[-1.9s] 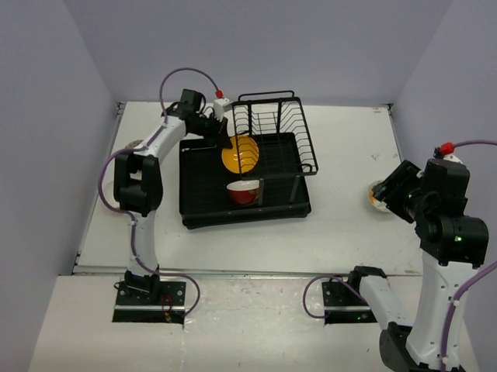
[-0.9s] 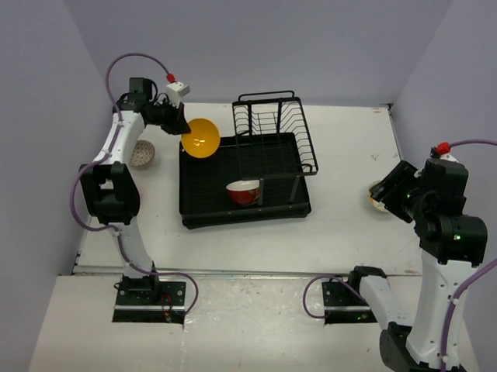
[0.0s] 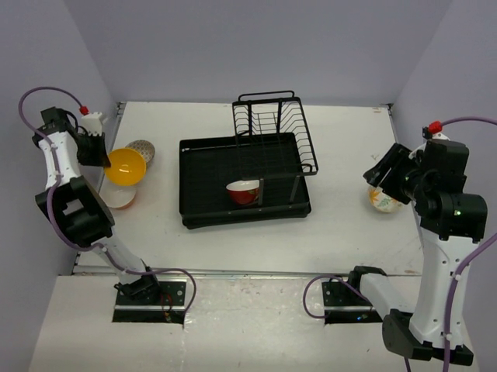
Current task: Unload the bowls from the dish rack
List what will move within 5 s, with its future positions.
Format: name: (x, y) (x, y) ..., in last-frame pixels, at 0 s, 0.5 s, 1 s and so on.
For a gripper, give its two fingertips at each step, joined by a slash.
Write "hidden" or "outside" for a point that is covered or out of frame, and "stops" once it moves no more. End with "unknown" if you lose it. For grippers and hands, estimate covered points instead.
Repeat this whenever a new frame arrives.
yellow bowl: (125, 167) (119, 180) (120, 186) stops
robot's left gripper: (110, 165)/(110, 165) (105, 181)/(105, 181) (105, 186)/(105, 186) (97, 188)/(109, 186) (110, 131)/(119, 136) (190, 147)/(192, 157) (217, 180)/(216, 189) (226, 187)/(224, 196) (234, 189)/(233, 198) (242, 190)/(240, 198) (246, 189)/(245, 194)
robot's right gripper: (367, 174)/(384, 184) (366, 175)/(383, 184) (366, 178)/(383, 187) (362, 184)/(379, 193) (361, 185)/(378, 194) (361, 186)/(377, 196) (359, 189)/(376, 198) stops

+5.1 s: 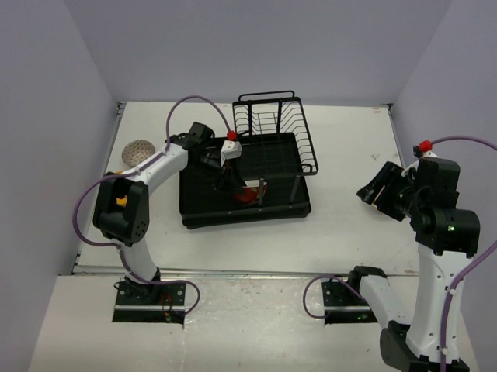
red bowl with white interior: (248, 191) (245, 187) (242, 183) (231, 176) (225, 163) (179, 144) (149, 139) (132, 162) (116, 173) (114, 182) (117, 186)
robot's left gripper: (247, 189)/(246, 194) (246, 193)/(245, 194) (242, 187)/(242, 188) (232, 176)/(232, 177) (230, 161)/(230, 162) (183, 145)/(183, 145) (157, 138)/(158, 138) (142, 162)/(143, 163) (129, 172)/(130, 172) (128, 182)/(129, 182) (130, 186)/(131, 187)
robot's right gripper: (360, 192)/(377, 201) (360, 193)/(377, 202) (361, 192)/(378, 201) (361, 190)/(378, 199) (361, 189)/(378, 198) (358, 185)/(375, 195) (355, 179)/(371, 187) (353, 179)/(369, 187) (352, 181)/(368, 189) stops

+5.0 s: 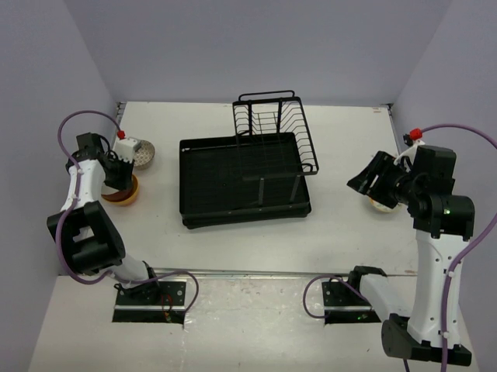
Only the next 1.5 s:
robot's left gripper: (130, 186)/(131, 187) (126, 185)/(135, 188) (109, 163)/(131, 171) (101, 132)/(129, 141)
robot's right gripper: (350, 183)/(366, 191) (350, 184)/(366, 192) (349, 184)/(366, 192) (348, 184)/(376, 195)

